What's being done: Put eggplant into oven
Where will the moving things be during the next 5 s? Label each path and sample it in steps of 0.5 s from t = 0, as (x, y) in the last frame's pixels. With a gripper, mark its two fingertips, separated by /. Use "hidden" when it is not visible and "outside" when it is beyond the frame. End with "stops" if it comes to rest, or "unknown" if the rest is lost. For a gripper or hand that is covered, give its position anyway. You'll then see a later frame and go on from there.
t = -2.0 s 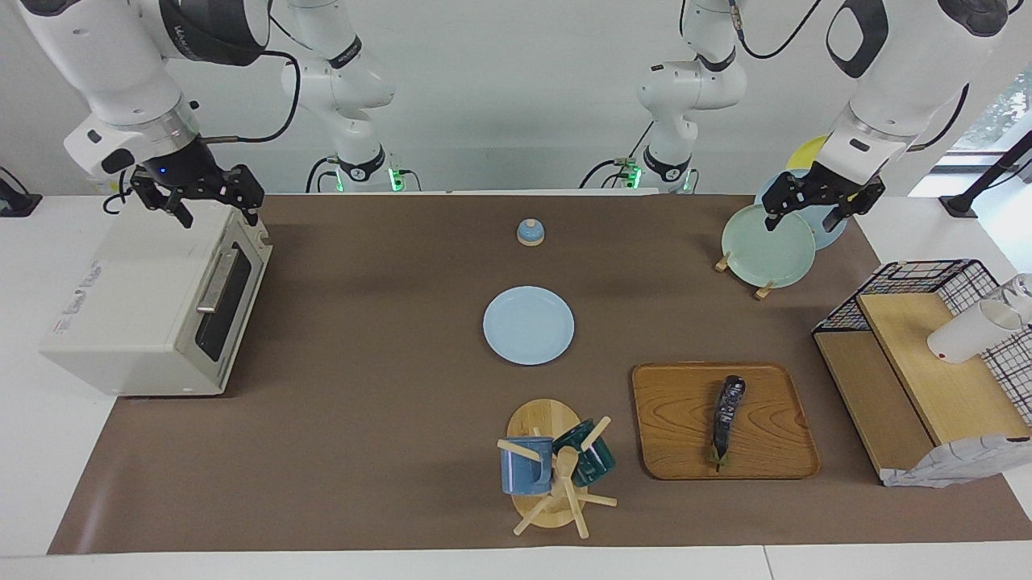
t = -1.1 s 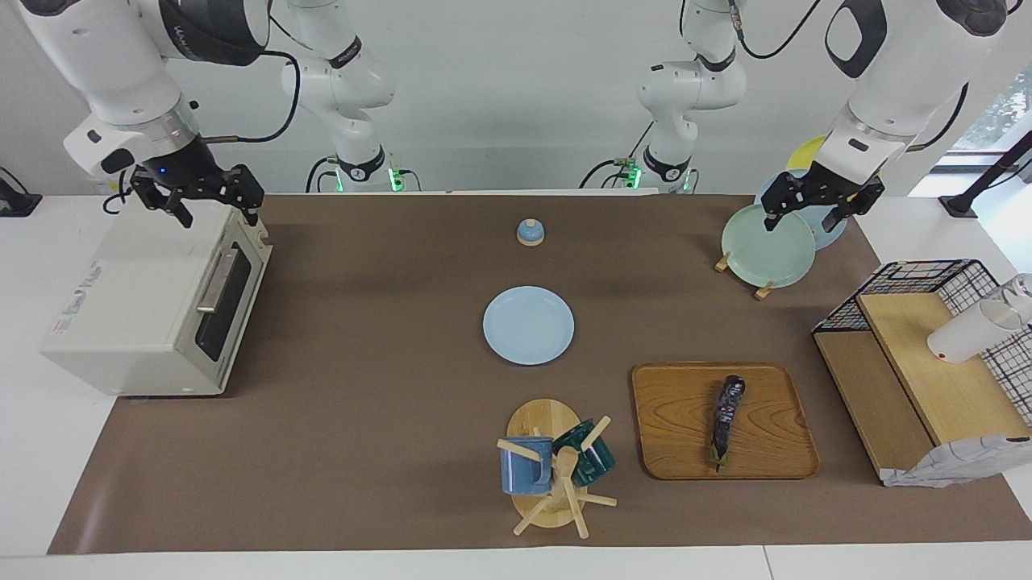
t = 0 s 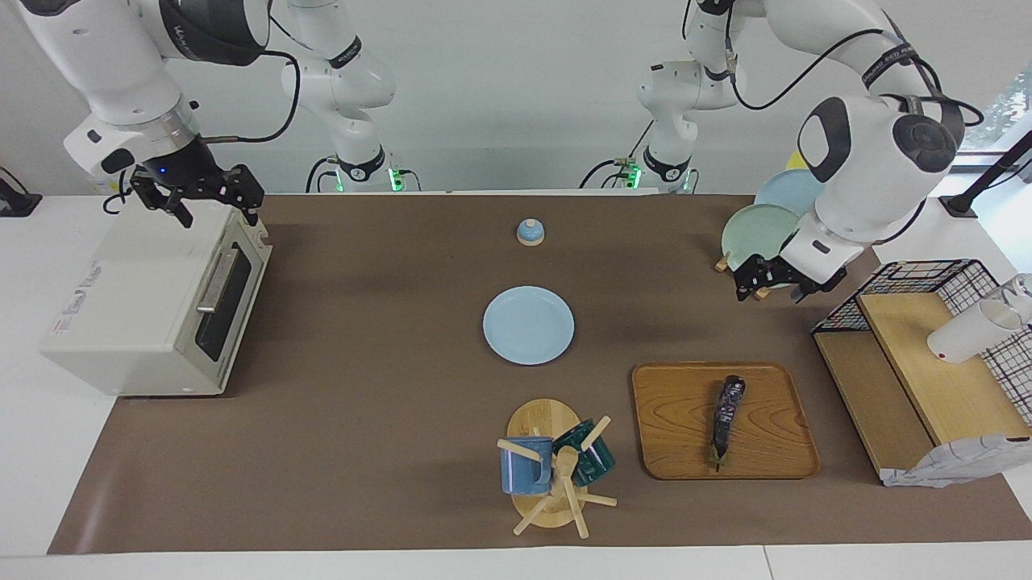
dark purple eggplant: (727, 419) (727, 419) (727, 419) (727, 419) (726, 420) (724, 400) (659, 332) (567, 304) (529, 312) (522, 322) (522, 322)
robot's left gripper: (741, 313)/(791, 315) (720, 372)/(768, 380) (710, 387)/(757, 399) (709, 388)/(755, 403) (716, 393)/(744, 402) (717, 375)/(738, 382) (664, 291)/(684, 297) (548, 276)/(567, 281) (517, 295)/(535, 298) (512, 297)/(540, 303) (577, 304)/(621, 311)
robot's right gripper: (191, 223)/(251, 222) (191, 223)/(251, 222) (191, 223)/(251, 222) (188, 223)/(249, 222) (197, 233)/(237, 233) (229, 259)/(230, 259) (223, 274)/(224, 274) (222, 280)/(222, 280) (220, 280)/(221, 280) (230, 283)/(230, 283) (267, 293)/(267, 293)

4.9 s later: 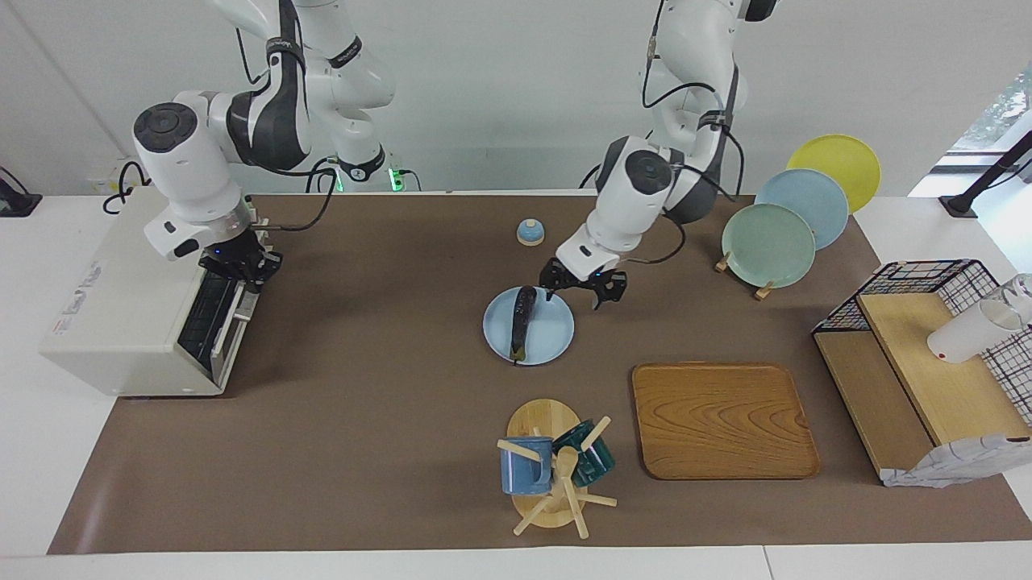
dark purple eggplant: (522, 322) (522, 322) (522, 322) (522, 322) (522, 322) (522, 322) (522, 322) (522, 322) (519, 322) (496, 316) (365, 300)
light blue plate: (529, 325) (529, 325) (529, 325) (529, 325) (529, 325) (529, 325) (529, 325) (529, 325) (528, 325) (508, 318) (375, 302)
oven door with glass window: (237, 306) (254, 314) (270, 323) (279, 327) stops
robot's left gripper: (549, 301)/(592, 308) (670, 315)/(715, 318) (741, 295)/(792, 294) (760, 235)/(813, 235) (767, 228)/(821, 228) stops
robot's right gripper: (255, 289)/(256, 289) (301, 319)/(301, 319) (321, 344)/(321, 344) (357, 359)/(358, 359) (505, 328)/(513, 329) (568, 325)/(581, 325) (570, 332)/(582, 332) (566, 334)/(578, 334) (569, 326)/(570, 326) (536, 311)/(537, 311) (427, 310)/(428, 311)

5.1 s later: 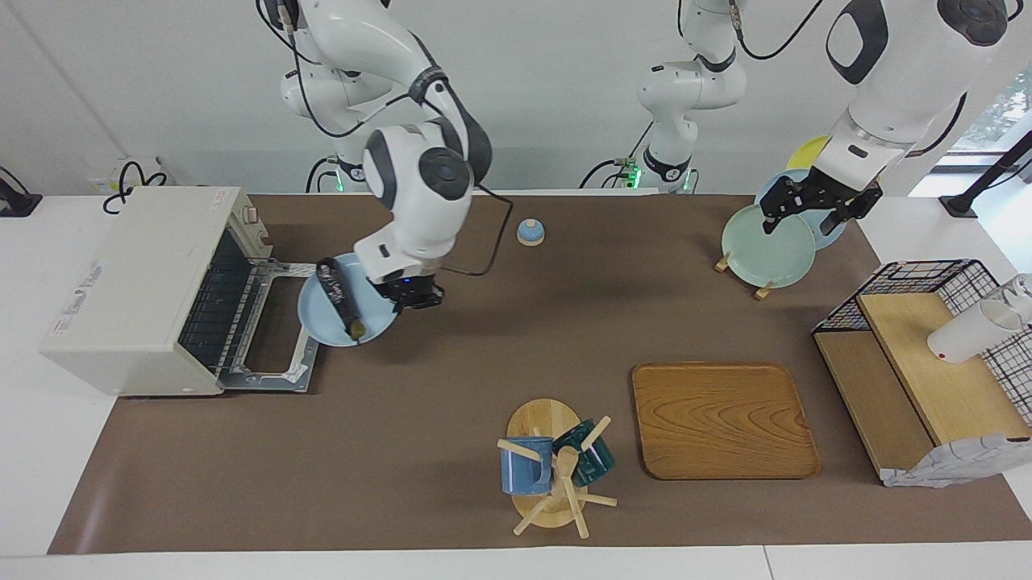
dark purple eggplant: (339, 296) (266, 302) (216, 306) (204, 306) (229, 300) (232, 296) (232, 296) (232, 296) (220, 296) (214, 296) hidden
light blue plate: (348, 300) (279, 306) (228, 306) (215, 306) (226, 305) (227, 303) (227, 303) (227, 303) (215, 300) (198, 298) (190, 298)
oven door with glass window: (279, 327) (279, 327) (279, 327) (279, 327) (279, 327) (279, 327) (279, 327) (278, 327) (262, 314) (230, 306) (224, 304)
robot's right gripper: (395, 311)/(396, 311) (315, 316)/(316, 317) (273, 311)/(274, 311) (261, 314)/(262, 314) (267, 314)/(286, 320) (342, 338)/(343, 339) (342, 342)/(343, 342) (324, 338)/(324, 339) (285, 320)/(288, 321) (237, 302)/(244, 303) (215, 297)/(228, 300)

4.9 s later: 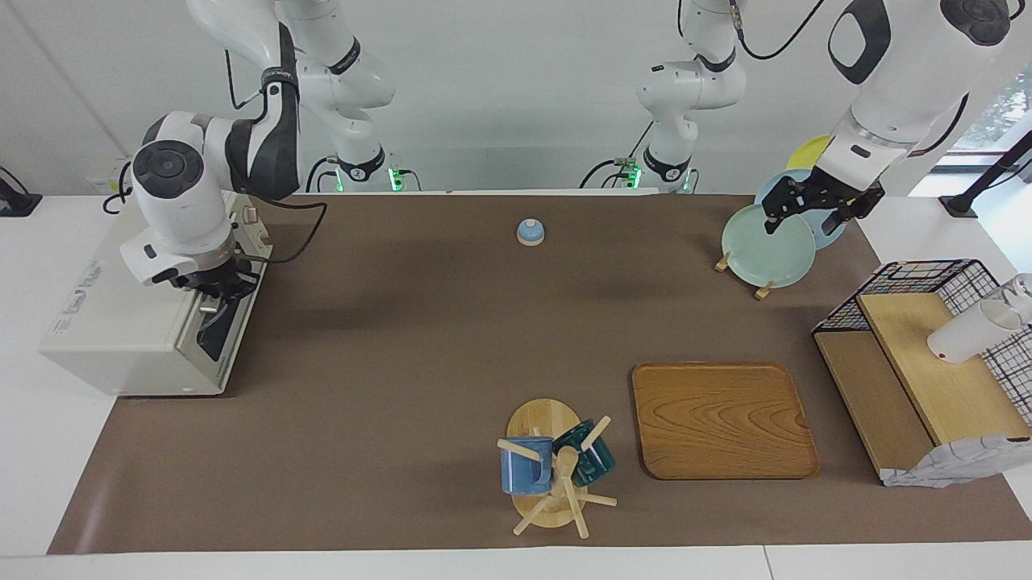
robot's right gripper: (215, 297)/(229, 300) (216, 296)/(231, 298) (211, 287)/(236, 290) (202, 237)/(257, 241) (186, 216)/(241, 220) (175, 214)/(232, 218) (179, 218)/(235, 222) (182, 211)/(240, 215) (180, 209)/(238, 213) (176, 212)/(234, 215) (167, 210)/(225, 215)

